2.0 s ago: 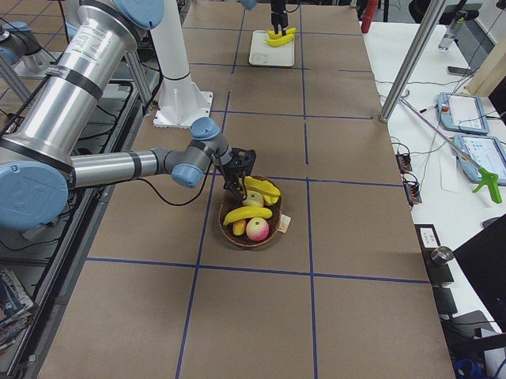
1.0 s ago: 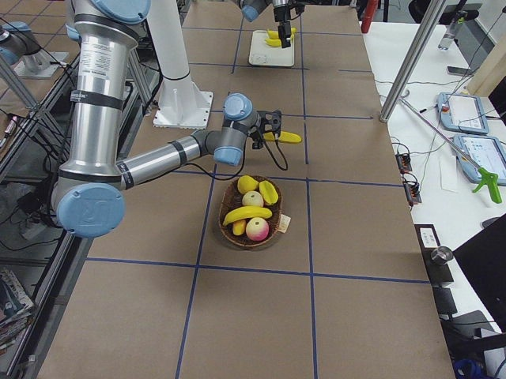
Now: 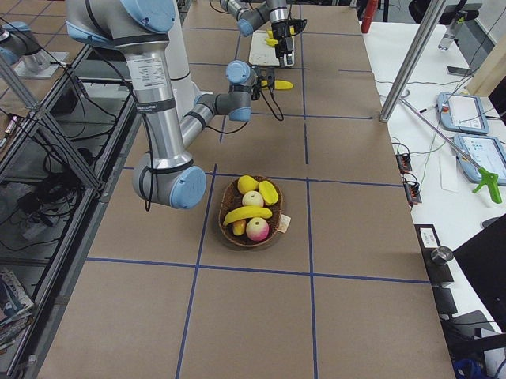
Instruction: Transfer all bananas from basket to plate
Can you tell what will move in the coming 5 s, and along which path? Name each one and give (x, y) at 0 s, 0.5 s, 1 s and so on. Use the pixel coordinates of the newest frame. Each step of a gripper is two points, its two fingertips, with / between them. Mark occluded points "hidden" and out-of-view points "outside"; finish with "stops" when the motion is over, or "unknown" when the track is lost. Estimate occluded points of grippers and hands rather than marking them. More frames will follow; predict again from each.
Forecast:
yellow banana: (277, 84) (273, 77) (271, 73) (271, 73) (273, 73) (273, 66) (271, 52) (270, 38) (275, 35) (277, 37) (278, 41)
robot's left gripper: (283, 69)/(290, 66) (283, 76)/(290, 74) (279, 80)/(286, 78) (281, 81)/(284, 81) (283, 80)/(286, 80) (286, 78)/(288, 79) (282, 60)/(284, 63) (283, 39)/(286, 42) (287, 33)/(290, 35) (292, 37)/(295, 39) (291, 40)/(294, 42)
robot's right gripper: (260, 82)/(260, 91) (255, 73)/(256, 81) (255, 72)/(256, 80) (256, 72)/(256, 81) (257, 68)/(257, 88) (266, 77)/(265, 97) (272, 97)/(271, 117) (272, 119)/(273, 137) (270, 127)/(274, 144) stops

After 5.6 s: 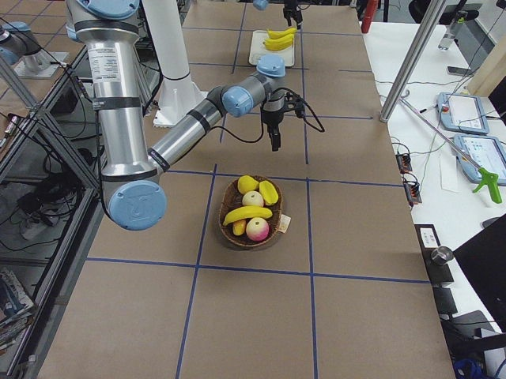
long yellow banana: (247, 213) (247, 213) (247, 213) (247, 213) (247, 213) (249, 206) (255, 189) (267, 159) (280, 130) (280, 100) (278, 88)
robot's left gripper: (290, 27)/(298, 30) (285, 26)/(293, 30) (282, 31)/(289, 35) (282, 31)/(289, 35) (281, 32)/(288, 36) (281, 33)/(288, 37) (281, 33)/(287, 37) (282, 36)/(287, 40) (281, 43)/(286, 46) (280, 48)/(286, 49) (283, 57)/(291, 56)
robot's right gripper: (270, 133)/(275, 151) (259, 154)/(265, 172) (252, 180)/(259, 199) (242, 201)/(250, 218) (237, 207)/(245, 224) (239, 211)/(243, 218) (242, 194)/(246, 201) (256, 168)/(259, 176) (271, 130)/(273, 139) (269, 97)/(270, 105) (262, 80)/(263, 88)

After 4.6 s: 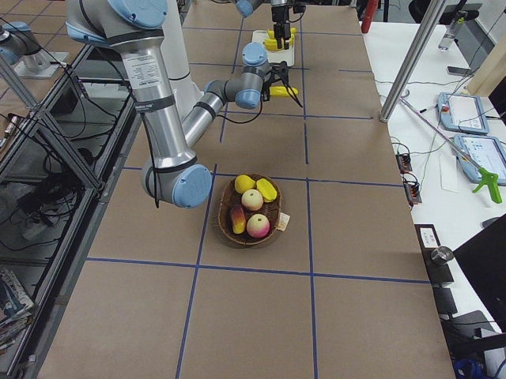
long yellow banana: (279, 92) (278, 87) (276, 82) (274, 77) (274, 77) (277, 74) (283, 69) (285, 61) (283, 52) (282, 42) (285, 43)
robot's left gripper: (280, 50)/(287, 51) (284, 61)/(292, 60) (278, 75)/(286, 74) (276, 79)/(284, 78) (279, 81)/(282, 81) (279, 80)/(283, 80) (285, 75)/(289, 75) (288, 58)/(292, 60) (285, 42)/(288, 45) (288, 36)/(293, 38) (289, 39)/(293, 41)
robot's right gripper: (267, 90)/(268, 98) (261, 78)/(262, 86) (261, 76)/(262, 84) (261, 76)/(262, 84) (261, 76)/(261, 84) (260, 71)/(261, 88) (261, 74)/(262, 93) (269, 87)/(268, 105) (267, 110)/(269, 127) (270, 133)/(275, 150) (270, 137)/(276, 154)

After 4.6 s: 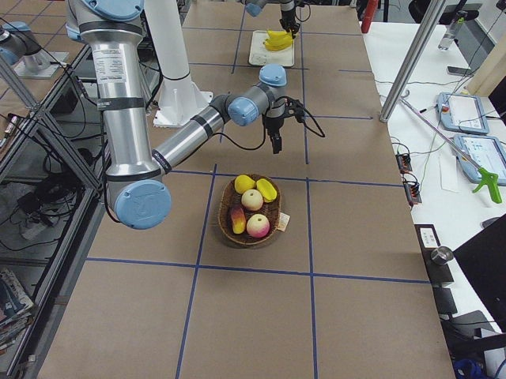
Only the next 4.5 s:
long yellow banana: (281, 39) (287, 45) (290, 49) stops
robot's left gripper: (289, 37)/(293, 39) (288, 38)/(295, 41) (287, 34)/(296, 39) (286, 17)/(290, 23) (284, 1)/(282, 9) outside outside outside stops
robot's right gripper: (270, 135)/(276, 153) (270, 137)/(276, 155) (271, 141)/(277, 159) (271, 163)/(279, 181) (263, 188)/(274, 208) (258, 221)/(271, 243) (243, 242)/(253, 268) (241, 244)/(248, 272) stops

